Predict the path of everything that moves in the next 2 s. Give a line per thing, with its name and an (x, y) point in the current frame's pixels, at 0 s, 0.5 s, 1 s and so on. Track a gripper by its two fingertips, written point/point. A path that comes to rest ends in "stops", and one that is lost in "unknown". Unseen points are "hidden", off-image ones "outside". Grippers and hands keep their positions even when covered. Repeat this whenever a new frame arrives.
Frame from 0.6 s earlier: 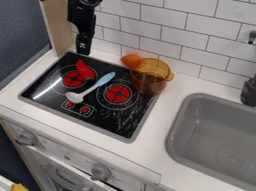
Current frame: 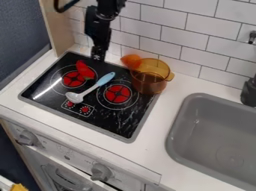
orange toy food: (131, 61) (131, 61) (131, 61) (134, 62) (136, 63)
black robot gripper: (96, 61)/(102, 60) (107, 62)/(112, 62) (111, 71)/(116, 70) (112, 73)/(118, 72) (114, 74)/(120, 73)

